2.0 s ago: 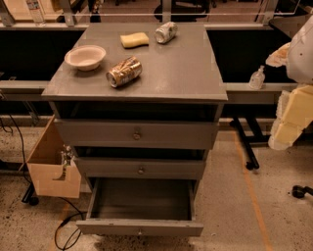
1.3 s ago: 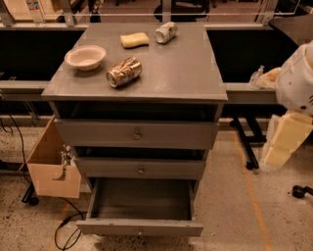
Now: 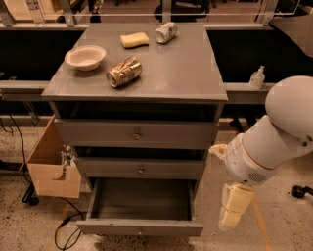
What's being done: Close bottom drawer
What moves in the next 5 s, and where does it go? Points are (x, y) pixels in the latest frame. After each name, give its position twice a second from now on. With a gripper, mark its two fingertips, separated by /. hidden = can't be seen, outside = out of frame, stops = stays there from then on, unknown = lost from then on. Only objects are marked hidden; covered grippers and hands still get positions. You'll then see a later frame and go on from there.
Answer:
robot gripper with yellow fingers: (225, 228)/(222, 224) (204, 240)/(201, 237) (183, 249)/(180, 249) (174, 249)/(172, 249) (166, 249)/(163, 249) (167, 249)/(164, 249) (165, 249)/(163, 249) (162, 249)/(160, 249) (160, 249)/(159, 249) (160, 249)/(159, 249) (162, 249)/(162, 249)

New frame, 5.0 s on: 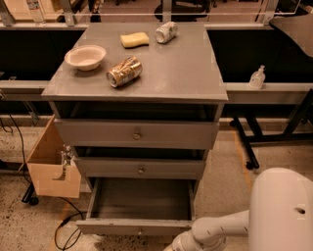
gray wooden drawer with knob: (140, 206) (140, 206) (140, 206) (140, 206) (140, 206) (141, 204) (141, 202) (141, 200) (141, 197) (141, 195) (141, 193)
robot gripper with yellow fingers: (162, 249)/(162, 249) (165, 249)/(164, 248) (166, 249)/(165, 244) (166, 245)/(164, 240) (167, 240)/(165, 235) (166, 237)/(164, 232) (166, 232)/(164, 227) (165, 228)/(163, 223) (163, 224)/(161, 219) (162, 220)/(160, 215) (161, 218)/(159, 214)

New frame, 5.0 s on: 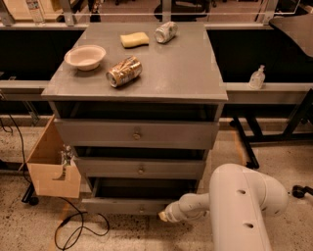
gray wooden drawer with knob: (141, 193) (141, 193) (142, 192) (142, 191) (142, 189) (142, 188) (142, 186) (142, 184) stops
robot gripper with yellow fingers: (161, 218)/(159, 214) (161, 217)/(159, 213) (162, 215)/(160, 211) (163, 213)/(161, 209) (163, 209)/(161, 205) (163, 208)/(161, 203) (163, 205)/(161, 200) (162, 202)/(161, 198) stops

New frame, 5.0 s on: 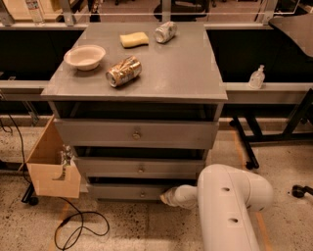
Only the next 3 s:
robot gripper with yellow fingers: (162, 201)/(160, 197) (162, 201)/(160, 197) (162, 201)/(160, 197) (163, 204)/(161, 200) (166, 214)/(164, 209) (167, 216)/(165, 212) (168, 219)/(166, 215)

